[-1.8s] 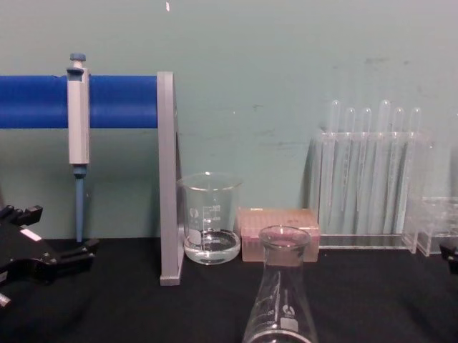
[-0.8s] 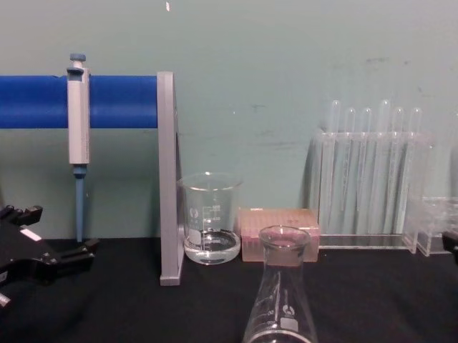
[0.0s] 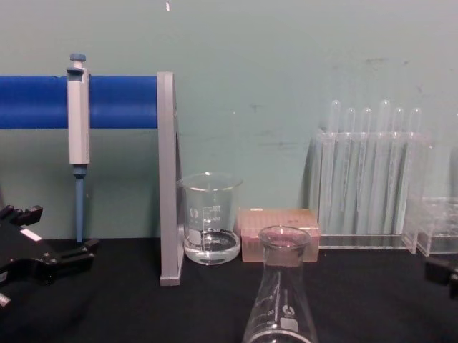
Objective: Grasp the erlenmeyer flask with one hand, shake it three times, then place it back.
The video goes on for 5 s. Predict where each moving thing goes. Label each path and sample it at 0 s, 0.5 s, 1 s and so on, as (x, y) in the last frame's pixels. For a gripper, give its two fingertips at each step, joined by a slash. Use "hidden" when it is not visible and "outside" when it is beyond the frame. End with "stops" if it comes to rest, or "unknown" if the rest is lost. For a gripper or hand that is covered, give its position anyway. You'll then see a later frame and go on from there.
robot's right gripper: (428, 265)/outside (375, 281)/(404, 239) (332, 292)/(357, 249) (301, 291)/(325, 250) (275, 284)/(301, 247) (263, 281)/(290, 244) (256, 279)/(283, 242) (254, 282)/(281, 243) (254, 282)/(281, 243) (255, 282)/(281, 243) (256, 277)/(278, 246)

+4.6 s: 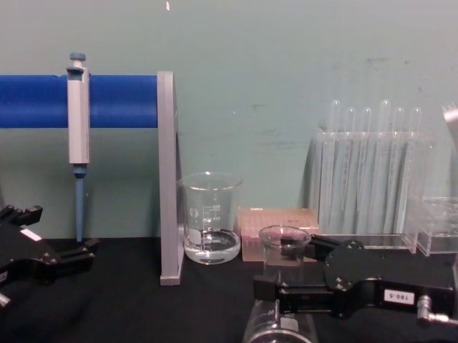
glass erlenmeyer flask: (281, 300) (282, 300) (282, 299) (284, 297) (296, 274) (326, 207) (354, 147) (336, 150) (267, 167) (223, 178) (331, 152)
robot's right gripper: (255, 282)/(281, 243) (257, 275)/(276, 248) (261, 270)/(273, 252) (261, 270)/(273, 252) (276, 234)/(289, 221) (321, 134)/(338, 126) (350, 90)/(371, 86) (343, 90)/(364, 85) (238, 107)/(257, 97) (208, 112)/(227, 102) (321, 94)/(340, 88)

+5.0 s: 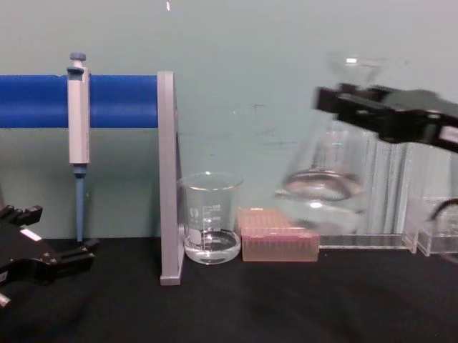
glass erlenmeyer flask: (331, 152) (391, 154) (415, 160) (301, 179) (245, 189) (339, 167) (406, 157) (383, 161) (312, 173) (281, 183) (278, 191)
robot's right gripper: (321, 94)/(340, 88) (445, 102)/outside (412, 104)/(432, 99) (269, 119)/(287, 111) (230, 124)/(249, 115) (325, 105)/(343, 98) (423, 100)/(443, 95) (379, 102)/(398, 97) (290, 114)/(308, 107) (259, 121)/(277, 113) (258, 122)/(275, 114)

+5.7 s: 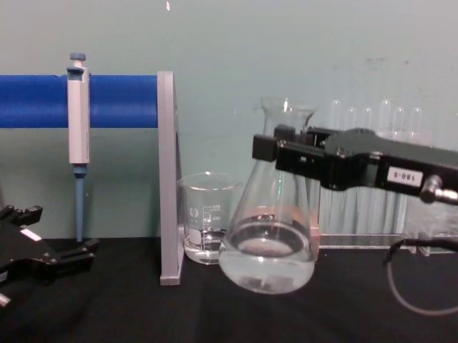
glass erlenmeyer flask: (273, 202) (276, 252) (282, 279) (284, 292) (283, 297) (282, 297) stops
robot's right gripper: (257, 142)/(275, 132) (258, 195)/(273, 183) (262, 234)/(276, 221) (262, 254)/(276, 240) (259, 262)/(274, 248) (258, 266)/(273, 251) (258, 269)/(272, 254) (258, 270)/(273, 255) (253, 279)/(276, 255) (250, 282)/(282, 249) (250, 280)/(282, 248)

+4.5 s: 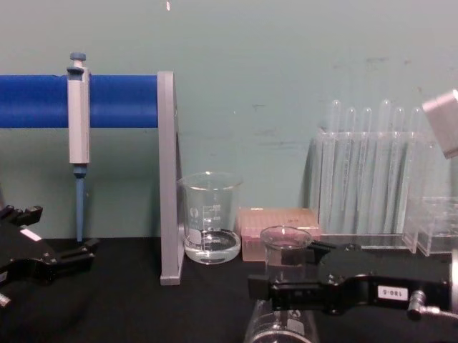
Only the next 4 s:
robot's right gripper: (250, 282)/(282, 249) (250, 280)/(282, 248) (260, 293)/(290, 259) (302, 308)/(329, 272) (362, 254)/(395, 228) (361, 231)/(407, 214) (362, 259)/(409, 244) stops

